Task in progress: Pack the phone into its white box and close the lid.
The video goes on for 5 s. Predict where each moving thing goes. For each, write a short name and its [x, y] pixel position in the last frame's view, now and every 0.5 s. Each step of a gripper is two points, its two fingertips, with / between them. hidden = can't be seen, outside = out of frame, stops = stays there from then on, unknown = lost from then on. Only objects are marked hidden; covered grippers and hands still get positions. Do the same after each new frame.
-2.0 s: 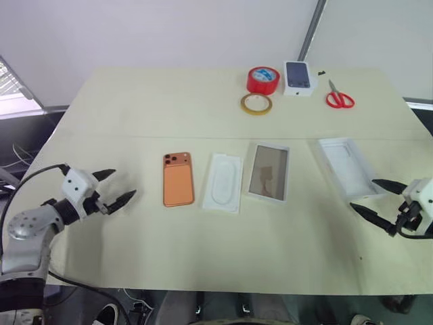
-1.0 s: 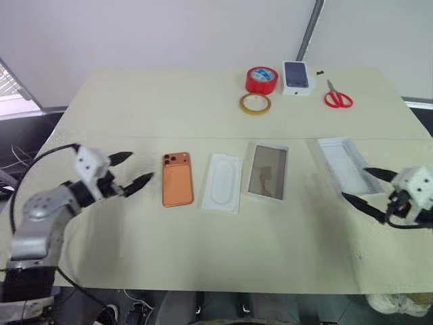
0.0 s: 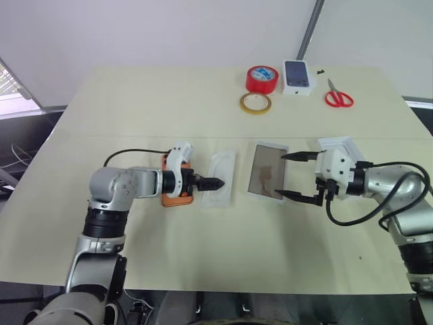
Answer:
white insert tray: [219, 179] [223, 183] [225, 184] [225, 175] [229, 169] [233, 163] [239, 160] [253, 177] stops
white box base with brown interior: [268, 173] [268, 173] [268, 173] [268, 173] [261, 175] [254, 177] [248, 179] stops
left gripper: [225, 183]/[221, 184] [217, 176]/[214, 177] [215, 187]/[212, 188] [216, 179]/[213, 180] [219, 173]/[216, 175] [222, 168]/[219, 170] [228, 165]/[225, 167] [244, 170]/[241, 172] [208, 146]/[227, 156] [195, 155]/[212, 169] [187, 160]/[203, 177]
right gripper: [281, 157]/[274, 190] [281, 160]/[273, 192] [279, 154]/[271, 187] [273, 164]/[267, 196] [270, 173]/[265, 202] [267, 183]/[263, 208] [279, 186]/[274, 209] [290, 174]/[280, 194] [259, 171]/[258, 175] [244, 173]/[243, 176] [238, 175]/[238, 177]

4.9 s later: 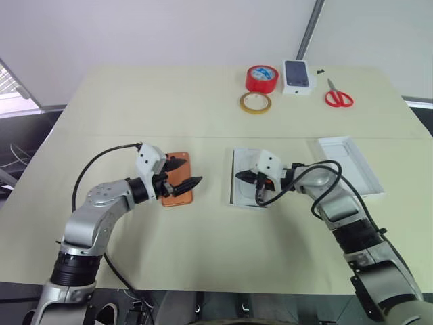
orange phone: [177, 179] [177, 179] [175, 179] [170, 180] [173, 179] [175, 179] [173, 179] [172, 179] [171, 175] [164, 169] [175, 163]
white insert tray: [250, 177] [250, 177] [242, 176] stops
white box lid with orange phone picture: [350, 168] [350, 168] [345, 165] stops
left gripper: [187, 160]/[203, 177] [189, 160]/[204, 177] [189, 161]/[206, 178] [164, 162]/[181, 169] [166, 172]/[160, 176] [177, 171]/[168, 175] [179, 176]/[171, 178] [180, 179]/[173, 181] [178, 176]/[172, 179] [171, 171]/[167, 175] [182, 165]/[178, 169]
right gripper: [235, 175]/[235, 177] [248, 175]/[248, 177] [230, 178]/[230, 180] [223, 156]/[223, 158] [191, 175]/[191, 177] [189, 178]/[189, 180] [188, 179]/[188, 181] [187, 179]/[187, 181] [189, 170]/[188, 176] [205, 160]/[202, 181] [239, 201]/[239, 219]

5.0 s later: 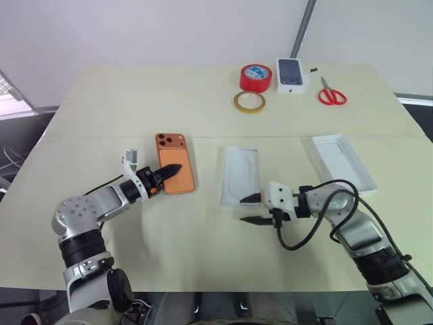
orange phone: [175, 163] [177, 164] [200, 157] [213, 170] [225, 179] [226, 183] [224, 184] [222, 184] [235, 186] [268, 189] [290, 193]
white insert tray: [241, 177] [240, 176] [229, 183] [228, 185] [230, 185] [227, 185] [224, 185] [222, 185] [235, 186] [269, 190] [291, 194]
white box base with brown interior: [241, 178] [240, 177] [229, 184] [228, 187] [230, 186] [227, 186] [224, 186] [222, 186] [235, 187] [269, 191] [291, 195]
white box lid with orange phone picture: [344, 165] [344, 165] [344, 165] [348, 167] [349, 167] [349, 167] [347, 167] [346, 167] [348, 168] [353, 170] [355, 171]
left gripper: [182, 165]/[178, 169] [184, 166]/[180, 169] [207, 159]/[203, 163] [219, 173]/[215, 176] [232, 176]/[226, 180] [231, 178]/[225, 180] [225, 186]/[219, 187] [201, 180]/[196, 182] [208, 185]/[206, 186] [246, 191]/[245, 192] [262, 191]/[262, 196]
right gripper: [239, 201]/[239, 219] [239, 202]/[239, 207] [230, 210]/[229, 217] [245, 189]/[242, 214] [255, 182]/[251, 210] [251, 181]/[247, 208] [247, 180]/[242, 207] [247, 177]/[244, 195] [258, 177]/[258, 179] [288, 183]/[288, 186] [310, 185]/[310, 187]

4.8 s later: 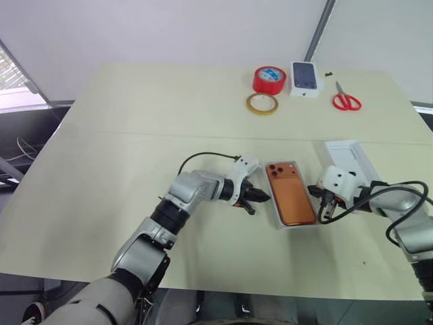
white box lid with orange phone picture: [355, 171] [354, 170] [352, 169] [352, 169] [351, 168] [351, 167] [349, 161] [321, 134] [274, 129] [256, 178] [257, 183]
left gripper: [270, 197]/[269, 198] [250, 183]/[252, 194] [229, 168]/[235, 189] [213, 157]/[221, 188] [211, 170]/[217, 204] [211, 178]/[217, 214] [212, 176]/[221, 211] [212, 168]/[222, 202] [214, 160]/[227, 190] [225, 163]/[236, 186] [244, 188]/[244, 190]
right gripper: [307, 187]/[308, 189] [314, 182]/[313, 184] [321, 177]/[318, 179] [325, 181]/[320, 181] [323, 182]/[318, 182] [326, 180]/[321, 180] [332, 171]/[328, 172] [309, 147]/[306, 146] [269, 143]/[266, 141] [254, 191]/[250, 188] [255, 192]/[252, 190]

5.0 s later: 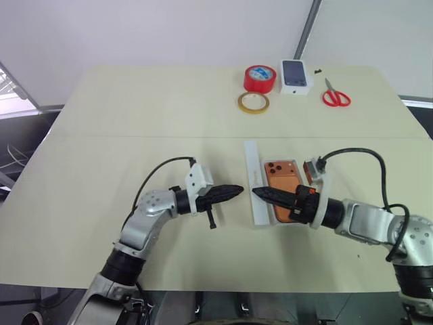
white box base with brown interior: [288, 192] [290, 193] [292, 194] [291, 193] [290, 193] [291, 194] [291, 194] [294, 195] [297, 195] [298, 196] hidden
white box lid with orange phone picture: [257, 183] [271, 185] [281, 188] [285, 191] [286, 191] [288, 192] [289, 192] [292, 193] stops
left gripper: [244, 188]/[244, 190] [256, 186]/[256, 188] [256, 183]/[256, 185] [251, 182]/[251, 184] [259, 187]/[259, 189] [258, 187]/[258, 189] [257, 187]/[257, 189] [267, 191]/[267, 193] [273, 190]/[273, 192] [287, 171]/[286, 173] [288, 168]/[293, 178]
right gripper: [255, 192]/[252, 190] [286, 180]/[283, 178] [312, 171]/[309, 169] [314, 173]/[313, 173] [303, 180]/[303, 183] [305, 180]/[305, 182] [307, 179]/[307, 181] [308, 183]/[307, 186] [307, 187]/[306, 189] [304, 181]/[303, 183] [300, 186]/[297, 192]

